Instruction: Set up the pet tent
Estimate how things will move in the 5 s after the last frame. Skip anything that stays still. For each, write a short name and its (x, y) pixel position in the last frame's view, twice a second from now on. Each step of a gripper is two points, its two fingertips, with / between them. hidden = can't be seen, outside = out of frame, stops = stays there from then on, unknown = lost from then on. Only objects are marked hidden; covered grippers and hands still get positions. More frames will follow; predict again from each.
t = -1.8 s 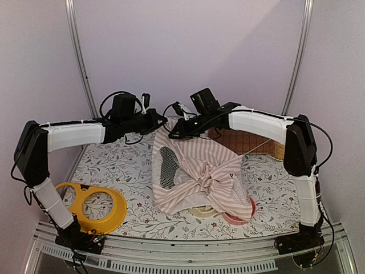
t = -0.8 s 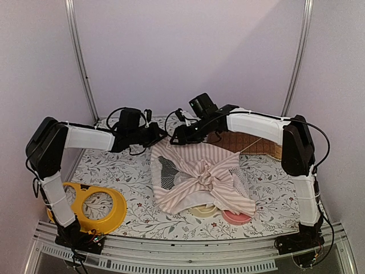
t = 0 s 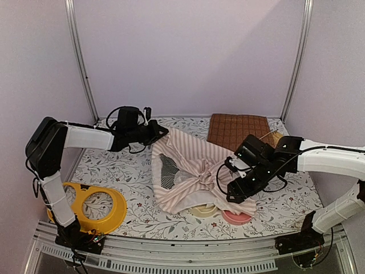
pink striped pet tent: (198, 175) (201, 175) (201, 174) (201, 174) (200, 170) (181, 147) (167, 145) (163, 148) (163, 148) (163, 148) (163, 136)
white tent pole with black tips: (218, 166) (227, 163) (229, 161) (229, 159) (223, 160) (198, 136) (188, 129) (186, 129) (186, 129) (186, 129) (185, 123)
thin white tent pole: (207, 176) (209, 176) (211, 176) (211, 176) (213, 172) (210, 164) (210, 174) (210, 181) (210, 181) (210, 181) (197, 175)
robot's left gripper: (168, 132)/(168, 131) (168, 131)/(168, 131) (167, 130)/(167, 130) (167, 129)/(168, 129) (167, 128)/(167, 128) (165, 118)/(165, 118) (151, 108)/(154, 105) (145, 114)/(151, 109) (163, 139)/(169, 134) (163, 141)/(170, 135) (169, 135)/(170, 134)
robot's right gripper: (227, 200)/(242, 192) (244, 215)/(261, 206) (255, 226)/(272, 216) (257, 227)/(267, 221) (262, 221)/(265, 219) (230, 183)/(231, 182) (197, 168)/(198, 168) (193, 164)/(193, 164) (189, 162)/(189, 162) (188, 162)/(189, 162) (186, 163)/(187, 162)

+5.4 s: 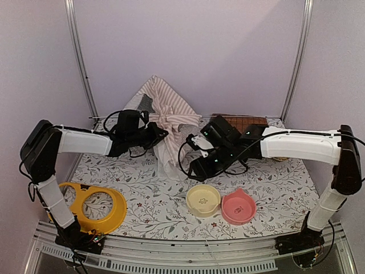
pink striped pet tent: (163, 123) (163, 123) (164, 122) (165, 121) (165, 121) (162, 118) (156, 117) (148, 119) (142, 120) stops
white tent pole with black tips: (184, 115) (184, 115) (185, 113) (185, 111) (184, 111) (179, 108) (174, 109) (176, 119) (177, 126) stops
thin white tent pole: (182, 169) (182, 169) (182, 167) (183, 166) (182, 166) (175, 165) (166, 166) (163, 168) (160, 170) stops
robot's left gripper: (166, 133)/(166, 133) (167, 130)/(167, 130) (168, 128)/(168, 128) (169, 126)/(169, 126) (169, 125)/(170, 125) (162, 122)/(168, 117) (146, 114)/(155, 110) (134, 118)/(140, 117) (133, 139)/(138, 139) (124, 164)/(128, 162) (130, 169)/(139, 165)
robot's right gripper: (189, 176)/(201, 169) (208, 231)/(218, 222) (205, 255)/(213, 248) (206, 259)/(210, 256) (209, 261)/(209, 261) (212, 254)/(212, 254) (203, 236)/(203, 236) (199, 231)/(199, 231) (201, 228)/(201, 228) stops

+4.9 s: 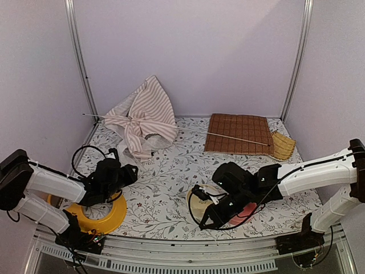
pink striped pet tent: (141, 120) (141, 120) (140, 119) (143, 114) (146, 108) (156, 111) (168, 116) (172, 118) (174, 118) (176, 121) (179, 127)
white tent pole with black tips: (176, 127) (176, 127) (175, 126) (163, 111) (150, 94) (175, 82) (207, 72) (216, 67) (217, 67) (217, 70) (215, 74)
thin white tent pole: (160, 170) (160, 170) (160, 168) (158, 163) (155, 157) (157, 146) (159, 133) (160, 128) (162, 126) (165, 129) (169, 138)
robot's left gripper: (129, 171)/(137, 168) (133, 161)/(144, 157) (140, 150)/(142, 149) (150, 146)/(150, 146) (163, 152)/(163, 152) (171, 157)/(171, 157) (164, 158)/(164, 158) (170, 161)/(170, 161) (173, 161)/(173, 161) (176, 164)/(176, 164) (175, 168)/(175, 168)
robot's right gripper: (201, 226)/(201, 226) (200, 224)/(200, 224) (200, 222)/(200, 222) (199, 222)/(199, 222) (196, 217)/(196, 217) (183, 202)/(183, 201) (168, 178)/(168, 178) (170, 157)/(171, 157) (171, 151)/(171, 151) (171, 151)/(171, 151) (171, 155)/(171, 155)

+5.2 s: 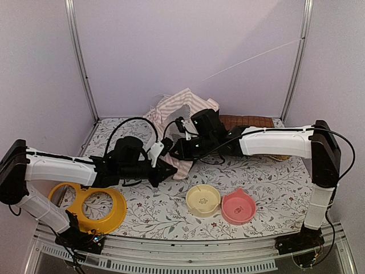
pink striped pet tent: (180, 129) (180, 128) (180, 128) (181, 117) (183, 106) (184, 101) (185, 100) (185, 99) (185, 99) (184, 100) (183, 103)
white tent pole with black tips: (214, 76) (218, 77) (218, 77) (218, 78) (218, 82) (218, 83) (218, 82) (218, 82) (218, 83) (218, 83) (216, 73)
thin white tent pole: (171, 143) (170, 143) (169, 143) (169, 133) (170, 122) (171, 117) (172, 117) (173, 116) (173, 116) (173, 116) (168, 118)
robot's left gripper: (177, 172)/(177, 172) (175, 174)/(175, 174) (174, 173)/(174, 173) (171, 157)/(173, 159) (151, 146)/(159, 150) (156, 109)/(166, 110) (162, 101)/(170, 102) (166, 105)/(174, 106) (167, 102)/(174, 102) (168, 100)/(172, 100) (168, 119)/(169, 119)
robot's right gripper: (171, 152)/(172, 152) (171, 155)/(172, 155) (171, 153)/(171, 153) (166, 134)/(166, 134) (165, 112)/(166, 112) (168, 111)/(168, 111) (169, 109)/(169, 109) (169, 108)/(169, 108) (169, 108)/(169, 108) (169, 109)/(169, 109) (165, 113)/(166, 113)

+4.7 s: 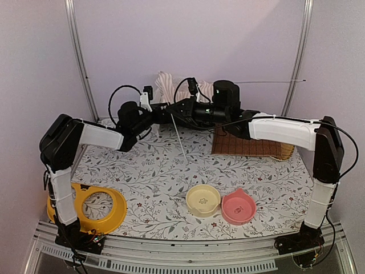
pink striped pet tent: (184, 100) (182, 105) (182, 111) (180, 112) (180, 114) (182, 116) (183, 119) (188, 125) (193, 131) stops
white tent pole with black tips: (218, 83) (213, 64) (217, 72) (216, 69) (217, 70) (219, 74) (221, 79) (227, 96) (233, 112) stops
thin white tent pole: (172, 116) (164, 120) (163, 129) (166, 137) (169, 143) (171, 147) (174, 152) (176, 158) (177, 162) stops
brown checked mat: (245, 136) (245, 136) (245, 136) (245, 136) (245, 136) (246, 136) (246, 136) (250, 138) (254, 140) stops
robot's left gripper: (169, 104)/(169, 104) (169, 133)/(169, 133) (169, 143)/(169, 143) (168, 148)/(169, 148) (169, 144)/(170, 144) (171, 144)/(171, 143) (173, 150)/(174, 149) (174, 158)/(174, 158) stops
robot's right gripper: (168, 108)/(168, 108) (170, 133)/(170, 133) (173, 150)/(173, 150) (177, 153)/(177, 153) (173, 153)/(173, 153) (173, 158)/(173, 157) (174, 166)/(174, 166) (175, 176)/(177, 176) (172, 172)/(181, 171) (193, 190)/(202, 188) (196, 204)/(203, 202)

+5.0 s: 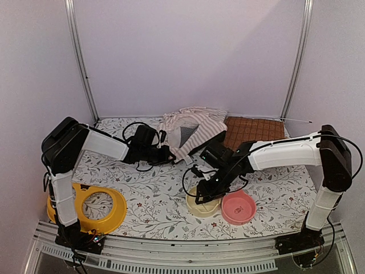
pink striped pet tent: (193, 132) (193, 132) (192, 132) (194, 116) (196, 99) (192, 98) (190, 98) (193, 103) (198, 109) (202, 115) (204, 119)
white tent pole with black tips: (233, 114) (233, 115) (233, 116) (238, 98) (242, 76) (241, 67) (239, 62) (240, 66) (246, 72) (257, 76) (258, 78)
thin white tent pole: (178, 163) (177, 162) (176, 161) (174, 144) (173, 121) (171, 113) (170, 104) (172, 101) (176, 101) (179, 106) (180, 108)
robot's left gripper: (174, 159)/(175, 159) (174, 160)/(174, 160) (172, 158)/(172, 157) (174, 126)/(174, 126) (171, 107)/(171, 107) (168, 100)/(168, 101) (170, 119)/(171, 120) (177, 134)/(177, 134) (181, 145)/(182, 146) (181, 151)/(182, 151) (182, 152)/(182, 152)
robot's right gripper: (196, 204)/(203, 202) (196, 203)/(199, 202) (194, 202)/(194, 202) (176, 178)/(176, 178) (174, 152)/(174, 152) (171, 137)/(171, 137) (171, 117)/(171, 117) (171, 112)/(171, 112) (172, 112)/(172, 112) (175, 114)/(175, 114) (177, 113)/(177, 113)

